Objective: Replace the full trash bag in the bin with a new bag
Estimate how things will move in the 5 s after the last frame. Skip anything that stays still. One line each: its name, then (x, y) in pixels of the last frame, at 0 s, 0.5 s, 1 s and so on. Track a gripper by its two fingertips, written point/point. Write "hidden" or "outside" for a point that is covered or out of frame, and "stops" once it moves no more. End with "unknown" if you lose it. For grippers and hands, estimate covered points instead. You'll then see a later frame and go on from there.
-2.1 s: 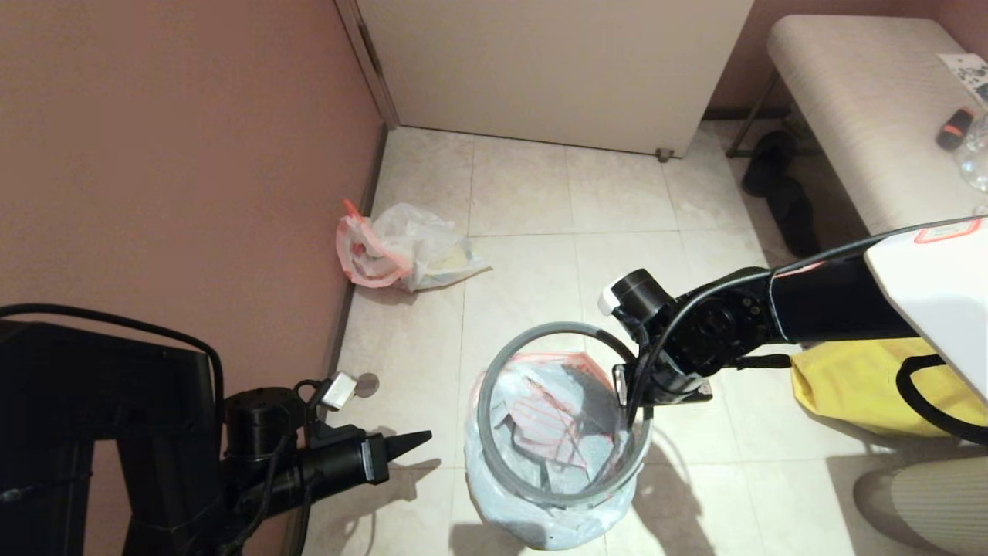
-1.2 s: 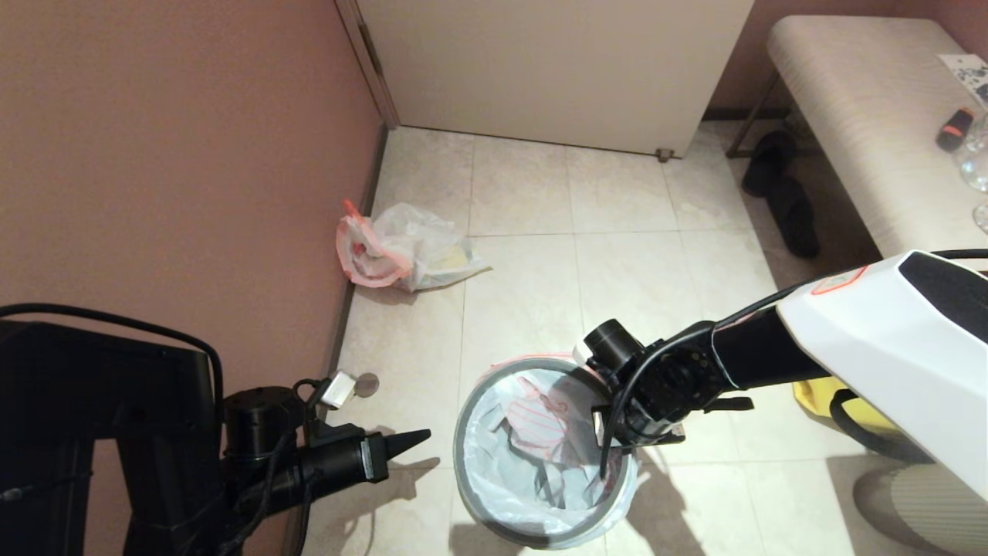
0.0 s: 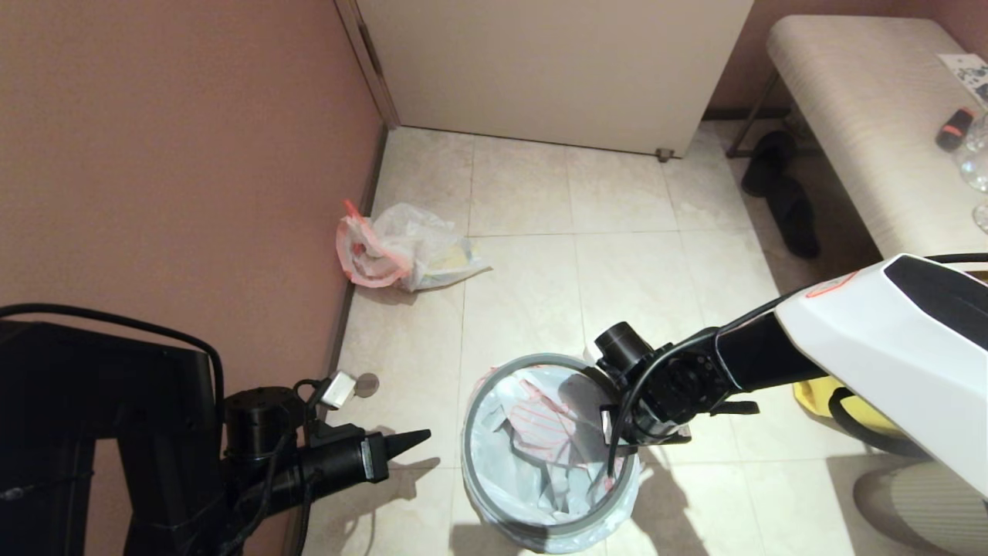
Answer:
robot's right gripper: (629, 433)/(635, 432) (627, 434)/(634, 434) (620, 435)/(626, 435) (617, 435)/(624, 434) (602, 427)/(646, 421) (597, 427)/(654, 420) (638, 432)/(639, 432) (661, 472)/(662, 472) (648, 493)/(648, 493) (614, 471)/(614, 471) (599, 459)/(600, 459)

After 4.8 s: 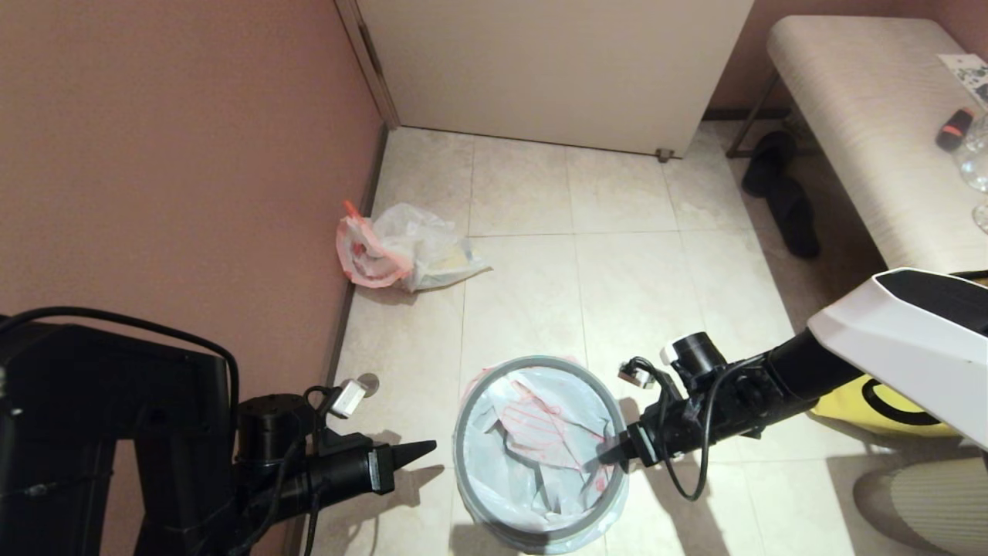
gray plastic bin ring: (542, 448) (548, 454) (544, 458) (542, 459) (543, 459) (542, 460) (537, 463) (536, 463) (536, 463) (529, 464) (523, 466)
trash bin with white liner: (542, 456) (545, 456) (543, 456) (542, 456) (542, 456) (540, 457) (536, 460) (534, 462) (534, 462) (529, 462) (524, 464)
robot's left gripper: (430, 446)/(431, 446) (431, 446)/(432, 446) (433, 447)/(433, 447) (434, 448)/(434, 449) (435, 453)/(435, 454) (435, 456)/(435, 456) (435, 456)/(436, 456) (435, 458)/(435, 458) (445, 459)/(446, 459) (456, 444)/(457, 444) (457, 445)/(457, 446)
robot's right gripper: (602, 461)/(602, 461) (598, 460)/(599, 460) (594, 464)/(595, 464) (588, 463)/(589, 462) (597, 421)/(597, 421) (619, 401)/(619, 401) (614, 415)/(615, 415) (620, 392)/(621, 392) (610, 406)/(611, 406) (607, 408)/(608, 408) (614, 414)/(614, 413)

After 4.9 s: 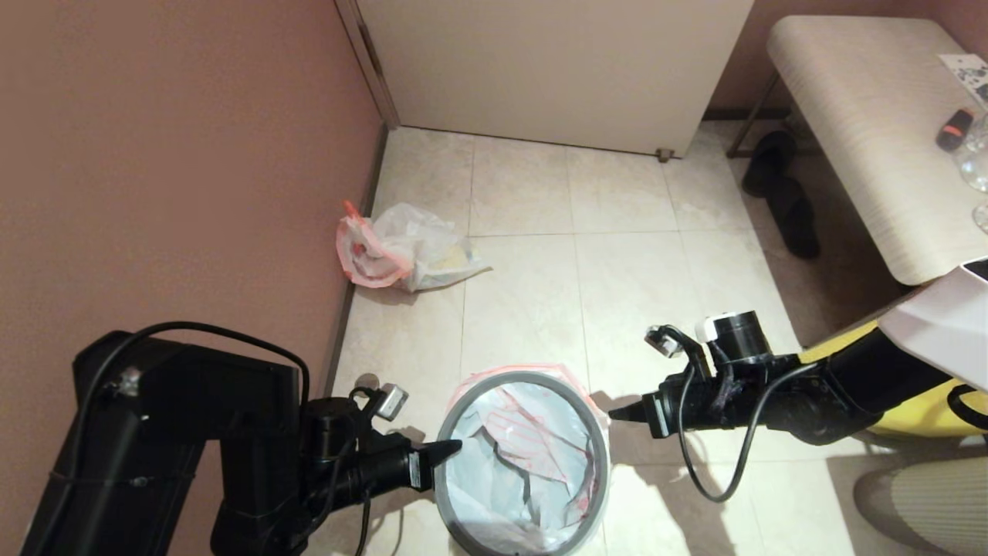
gray plastic bin ring: (522, 465) (525, 470) (527, 475) (530, 479) stops
robot's left gripper: (456, 445)/(457, 445) (456, 441)/(457, 441) (457, 441)/(458, 441) (458, 441)/(458, 441) (457, 440)/(458, 440) (458, 440)/(459, 440) (458, 440)/(458, 440) (455, 431)/(456, 431) (437, 375)/(438, 375) (332, 349)/(333, 349) (85, 344)/(86, 344)
robot's right gripper: (612, 414)/(613, 414) (614, 427)/(615, 427) (614, 453)/(614, 452) (613, 466)/(614, 465) (613, 485)/(613, 484) (612, 490)/(612, 490) (613, 492)/(613, 491) (611, 483)/(612, 482) (664, 392)/(665, 392) (897, 366)/(899, 366) outside

